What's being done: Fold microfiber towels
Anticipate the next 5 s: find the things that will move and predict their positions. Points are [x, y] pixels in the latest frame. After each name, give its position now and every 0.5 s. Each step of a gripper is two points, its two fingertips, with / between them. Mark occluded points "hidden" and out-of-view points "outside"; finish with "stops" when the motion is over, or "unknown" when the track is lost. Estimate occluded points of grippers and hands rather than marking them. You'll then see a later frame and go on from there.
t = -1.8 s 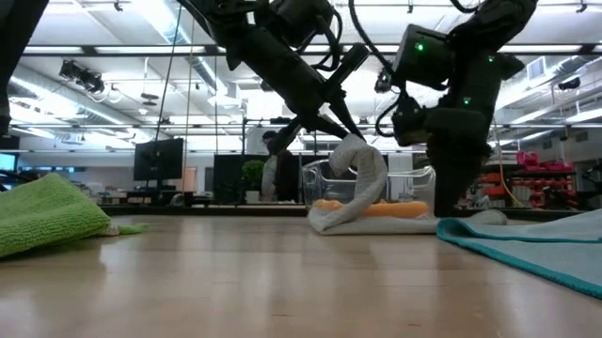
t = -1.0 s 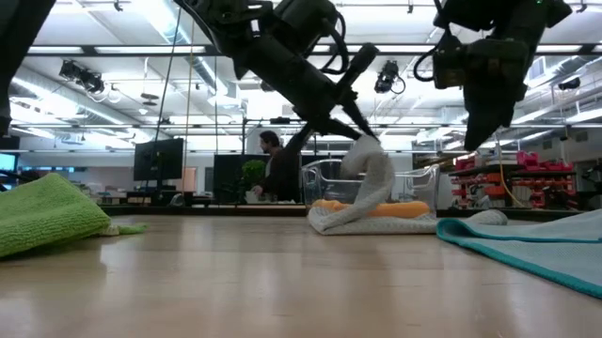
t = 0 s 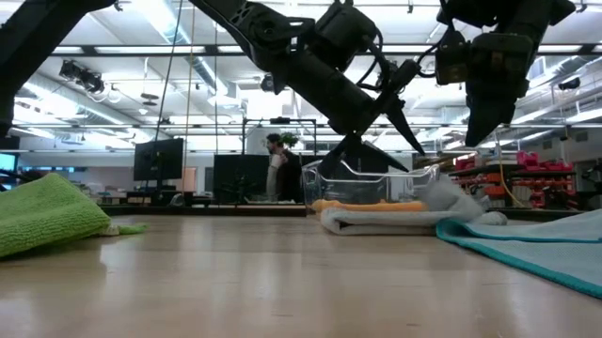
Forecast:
grey microfiber towel: [414, 216] [419, 216] [423, 216] [422, 216] [422, 217] [406, 217] [374, 218] [339, 219] [323, 217] stops
robot's left gripper: [410, 170]/[426, 153] [359, 183]/[378, 171] [316, 195]/[328, 191] [334, 193]/[345, 188] [338, 216]/[345, 213] [328, 225]/[330, 224] [297, 229]/[299, 229] [253, 208]/[256, 209] [237, 163]/[242, 163] [212, 180]/[218, 181] [209, 211]/[220, 208]
robot's right gripper: [468, 146]/[468, 146] [479, 138]/[479, 139] [472, 134]/[472, 135] [467, 131]/[467, 133] [451, 124]/[452, 125] [452, 124]/[452, 126] [452, 124]/[453, 126] [453, 125]/[453, 126] [455, 123]/[455, 124] [469, 121]/[468, 123] [488, 111]/[486, 113]

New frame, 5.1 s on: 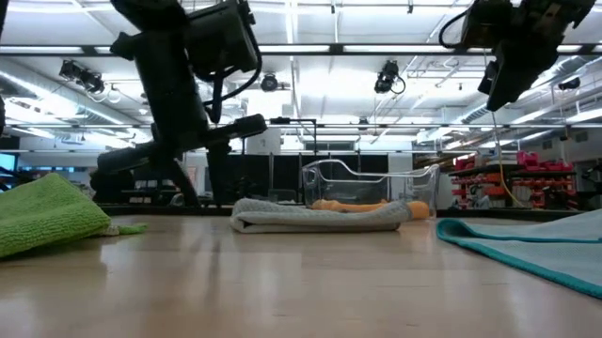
grey microfiber towel: [321, 217] [321, 217] [319, 217] [318, 217] [318, 217] [318, 217] [337, 218] [358, 218] stops
robot's left gripper: [205, 216]/[221, 211] [207, 229]/[241, 212] [235, 229]/[256, 210] [229, 216]/[252, 197] [203, 230]/[230, 212] [219, 236]/[245, 218] [248, 244]/[271, 226] [271, 251]/[290, 233] [273, 249]/[291, 233] stops
robot's right gripper: [490, 108]/[489, 110] [498, 96]/[497, 98] [501, 96]/[500, 98] [504, 99]/[503, 102] [524, 128]/[523, 130] [514, 122]/[513, 124] [512, 121]/[511, 123] [511, 120]/[510, 122] [442, 156]/[442, 157] [406, 205]/[406, 205] [392, 224]/[392, 224]

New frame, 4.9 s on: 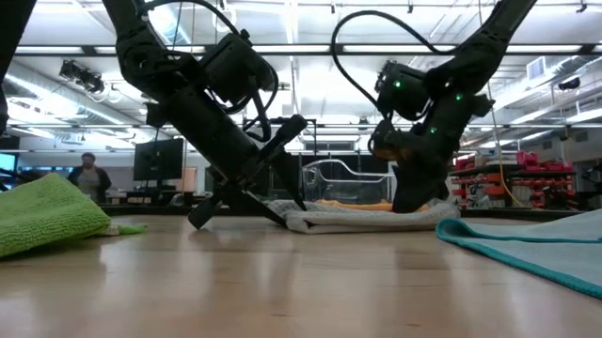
grey microfiber towel: [362, 218] [363, 218] [363, 218] [363, 218] [363, 218] [366, 218] [372, 218] [378, 211] [402, 188] [433, 150] [407, 118]
robot's left gripper: [275, 250]/[293, 235] [283, 249]/[303, 233] [276, 254]/[297, 240] [279, 252]/[301, 236] [271, 256]/[295, 240] [297, 252]/[308, 243] [317, 239]/[318, 238] [348, 208]/[349, 207] [392, 153]/[393, 152] [420, 81]/[421, 80] [388, 63]/[389, 62]
robot's right gripper: [393, 222]/[393, 222] [393, 223]/[393, 223] [393, 223]/[393, 223] [389, 222]/[389, 222] [387, 220]/[387, 220] [380, 216]/[380, 216] [379, 215]/[380, 215] [385, 184]/[385, 184] [410, 145]/[410, 145] [419, 100]/[419, 100] [447, 46]/[447, 46]

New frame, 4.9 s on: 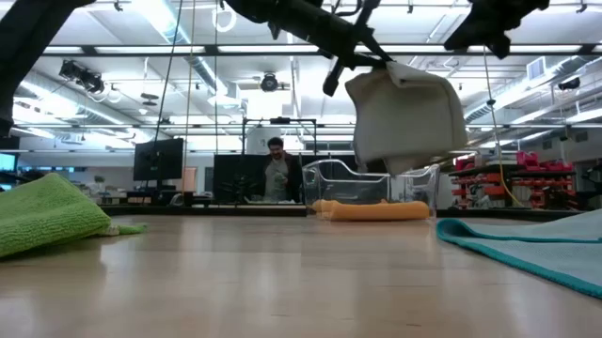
grey microfiber towel: [407, 117] [406, 123] [404, 129] [403, 134] [391, 162] [379, 179] [375, 181] [375, 181] stops
robot's left gripper: [394, 67]/[395, 66] [401, 71]/[401, 70] [388, 115]/[388, 114] [386, 93]/[387, 92] [379, 136]/[380, 135] [349, 162]/[350, 161] [340, 163]/[344, 160] [340, 160]/[352, 149] [323, 151]/[337, 141] [315, 138]/[324, 131] [290, 96]/[297, 90]
robot's right gripper: [444, 49]/[444, 49] [453, 54]/[453, 54] [457, 58]/[457, 58] [456, 58]/[457, 59] [458, 60]/[458, 60] [459, 61]/[459, 61] [453, 73]/[453, 73] [447, 84]/[447, 84] [434, 93]/[434, 93] [395, 132]/[395, 132] [372, 166]/[372, 166]

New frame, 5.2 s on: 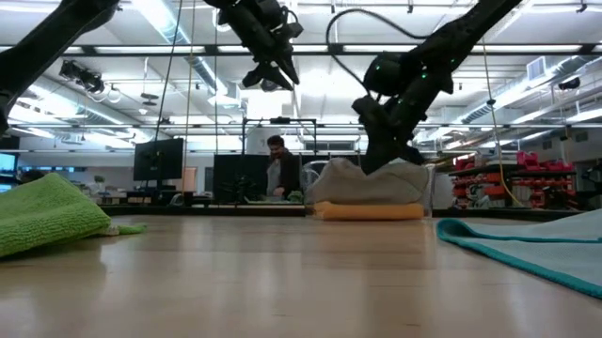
robot's left gripper: [293, 89]/[299, 83] [294, 89]/[300, 83] [299, 87]/[305, 81] [263, 103]/[270, 100] [264, 97]/[270, 93] [277, 79]/[286, 77] [284, 53]/[297, 48] [383, 79]/[401, 68] [463, 151]/[481, 145] [442, 220]/[451, 222] [419, 224]/[431, 227]
robot's right gripper: [365, 174]/[365, 174] [357, 167]/[357, 167] [360, 155]/[360, 155] [372, 104]/[372, 104] [426, 62]/[426, 63] [519, 7]/[518, 8] outside [567, 2]/[566, 4] [563, 20]/[562, 22] [559, 20]/[558, 22] [549, 22]/[548, 24]

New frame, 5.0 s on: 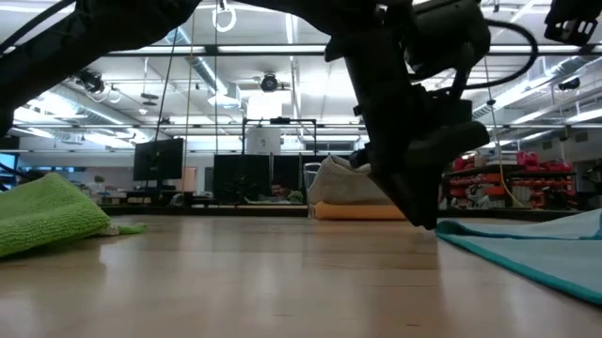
light blue towel with teal trim: [545, 248] [545, 248] [540, 247] [519, 245] [498, 243] [474, 235] [468, 230] stops
robot's left gripper: [419, 224]/[431, 227] [406, 222]/[419, 220] [504, 181]/[513, 174] [498, 247]/[503, 245] [414, 261]/[416, 260] [319, 246]/[321, 247] [326, 156]/[334, 156] [280, 100]/[290, 100] [265, 135]/[287, 133] [259, 177]/[274, 176] [274, 206]/[282, 206]
robot's right gripper: [549, 22]/[548, 24] [549, 23]/[548, 24] [545, 26]/[544, 27] [541, 28]/[541, 29] [541, 28]/[541, 29] [541, 28]/[541, 29] [541, 28]/[541, 29] [547, 25]/[546, 26] [563, 13]/[561, 15] [565, 13]/[564, 15] [559, 8]/[558, 10]

